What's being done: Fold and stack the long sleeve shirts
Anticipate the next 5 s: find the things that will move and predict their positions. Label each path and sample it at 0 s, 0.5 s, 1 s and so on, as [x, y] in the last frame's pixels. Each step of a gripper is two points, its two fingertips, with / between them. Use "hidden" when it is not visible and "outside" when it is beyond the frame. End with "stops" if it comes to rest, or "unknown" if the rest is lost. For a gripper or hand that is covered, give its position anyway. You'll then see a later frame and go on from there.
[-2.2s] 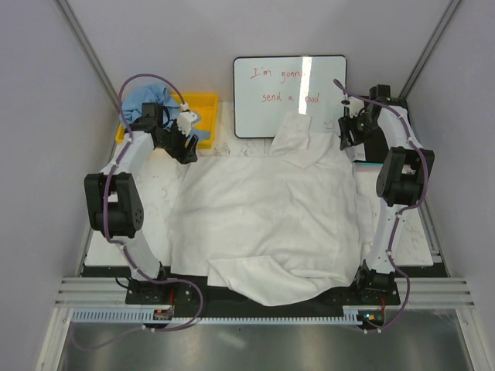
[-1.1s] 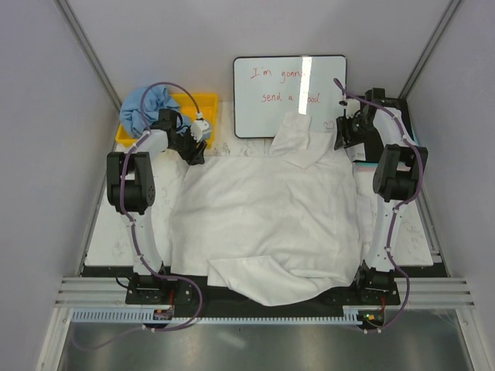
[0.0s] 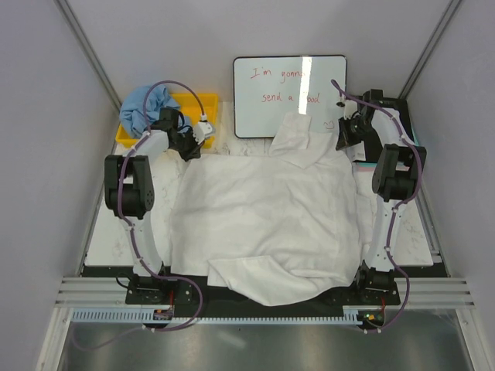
white long sleeve shirt: [271, 217] [271, 217] [271, 220] [271, 227] [271, 228] [271, 229] [271, 229] [271, 229] [271, 229] [271, 227] [273, 215]
robot's left gripper: [200, 157]/[200, 157] [195, 157]/[195, 157] [190, 160]/[190, 160] [190, 178]/[190, 178] [188, 186]/[188, 189] [186, 169]/[188, 179] [195, 188]/[196, 196] [191, 194]/[193, 204] [196, 168]/[201, 180] [195, 176]/[199, 187] [197, 171]/[197, 171]
robot's right gripper: [338, 148]/[338, 148] [349, 147]/[349, 147] [353, 153]/[353, 153] [351, 183]/[351, 183] [351, 201]/[351, 201] [354, 184]/[361, 181] [344, 194]/[348, 193] [348, 190]/[356, 188] [352, 174]/[361, 171] [349, 191]/[351, 191] [349, 164]/[349, 164]

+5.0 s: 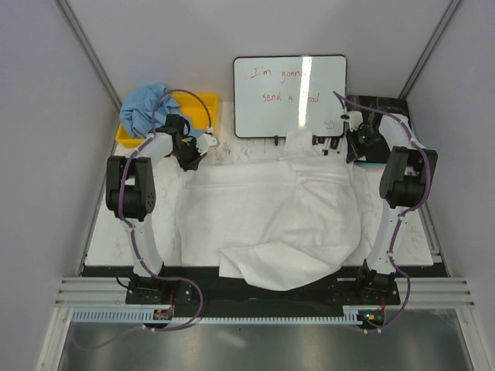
robot's left gripper: [197, 169]/[197, 169] [195, 165]/[199, 175] [200, 162]/[206, 172] [200, 165]/[206, 175] [200, 166]/[205, 177] [201, 160]/[208, 174] [240, 137]/[245, 163] [290, 145]/[293, 174] [298, 143]/[300, 171] [304, 162]/[304, 174] [307, 184]/[307, 184]
robot's right gripper: [349, 162]/[349, 162] [348, 149]/[360, 146] [304, 129]/[315, 123] [305, 131]/[316, 124] [307, 134]/[311, 131] [311, 126]/[311, 126] [316, 120]/[316, 120] [320, 144]/[320, 144] [319, 158]/[319, 158] [318, 165]/[318, 165] [320, 169]/[321, 167]

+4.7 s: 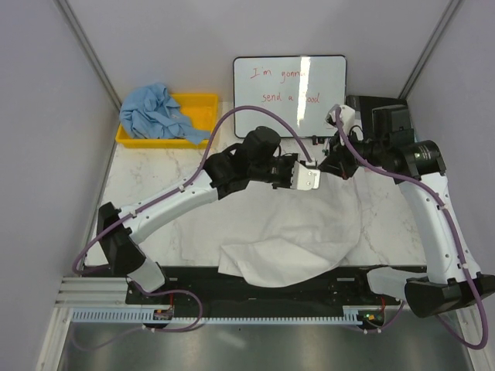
robot's left gripper: [308, 175]/[308, 177] [302, 190]/[302, 190] [298, 214]/[297, 217] [258, 203]/[258, 216] [246, 206]/[247, 219] [236, 198]/[240, 212] [236, 201]/[239, 215] [237, 205]/[240, 219] [237, 205]/[240, 219] [239, 208]/[242, 222] [243, 210]/[244, 224]
robot's right gripper: [319, 166]/[319, 166] [316, 175]/[329, 160] [325, 146]/[342, 135] [308, 215]/[314, 207] [289, 230]/[293, 222] [284, 231]/[289, 224] [288, 224]/[288, 224] [288, 225]/[293, 216] [291, 224]/[292, 222] [292, 223]/[292, 222] [295, 215]/[295, 215]

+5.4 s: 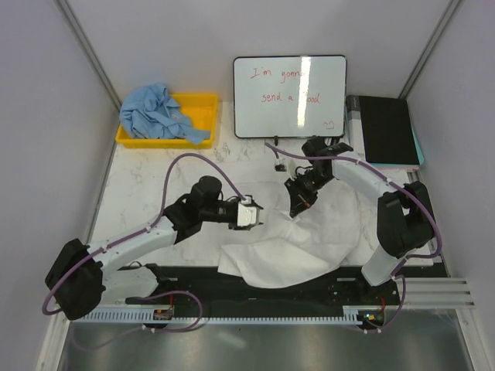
robot's left gripper: [263, 209]/[263, 222] [283, 213]/[280, 229] [287, 225]/[287, 225] [285, 252]/[285, 252] [303, 247]/[303, 247] [262, 185]/[262, 185] [227, 183]/[227, 183] [223, 184]/[223, 184] [221, 179]/[221, 179] [212, 178]/[212, 178] [204, 189]/[211, 190]
robot's right gripper: [291, 215]/[291, 215] [290, 222]/[290, 222] [289, 226]/[289, 226] [300, 194]/[304, 185] [305, 182]/[310, 177] [319, 172]/[330, 164] [321, 175]/[332, 167] [321, 181]/[333, 175] [324, 186]/[335, 181] [327, 181]/[339, 176] [328, 177]/[340, 171]

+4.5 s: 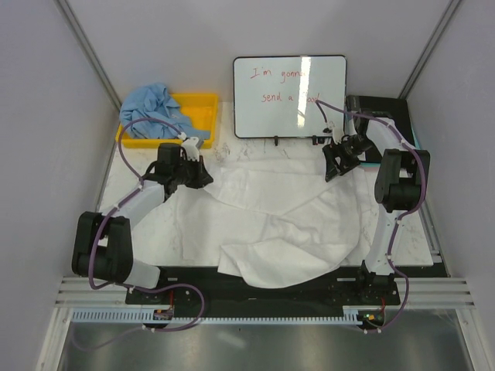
white long sleeve shirt: [272, 216] [272, 216] [272, 216] [272, 215] [269, 210] [267, 206] [267, 206] [267, 206] [268, 206] [271, 210] [273, 215]
robot's left gripper: [212, 179]/[212, 179] [202, 190]/[211, 190] [191, 171]/[208, 178] [190, 196]/[203, 205] [188, 192]/[201, 200] [186, 180]/[199, 188] [179, 180]/[192, 188] [172, 175]/[187, 181] [172, 176]/[188, 182] [176, 183]/[190, 191] [179, 192]/[190, 203]
robot's right gripper: [327, 180]/[339, 175] [328, 175]/[342, 169] [334, 169]/[350, 159] [323, 194]/[337, 185] [320, 196]/[334, 187] [315, 185]/[330, 176] [287, 222]/[291, 201] [252, 287]/[251, 264] [252, 270]/[252, 270] [296, 300]/[295, 299] [301, 268]/[287, 247]

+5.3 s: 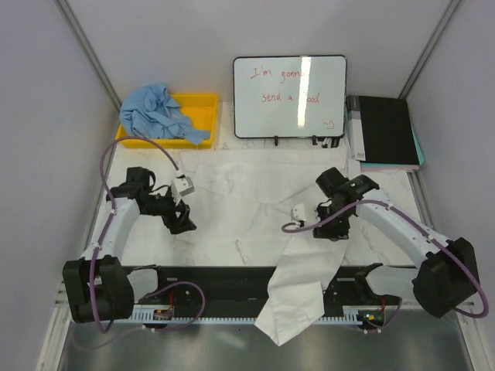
white long sleeve shirt: [273, 216] [273, 216] [273, 216] [273, 216] [273, 216] [273, 216] [273, 216] [273, 216] [276, 211] [277, 204] [277, 201]
robot's left gripper: [188, 210]/[196, 226] [187, 235]/[188, 251] [188, 236]/[189, 252] [188, 235]/[189, 251] [186, 235]/[187, 250] [186, 239]/[185, 248] [188, 239]/[187, 246] [186, 242]/[186, 242] [186, 220]/[186, 220] [190, 190]/[190, 190] [190, 177]/[190, 177]
robot's right gripper: [332, 240]/[330, 227] [355, 243]/[355, 228] [348, 257]/[343, 241] [343, 258]/[338, 247] [340, 251]/[340, 251] [340, 246]/[340, 246] [341, 247]/[341, 247] [342, 246]/[342, 246] [345, 222]/[345, 222] [343, 189]/[343, 189] [337, 176]/[337, 176]

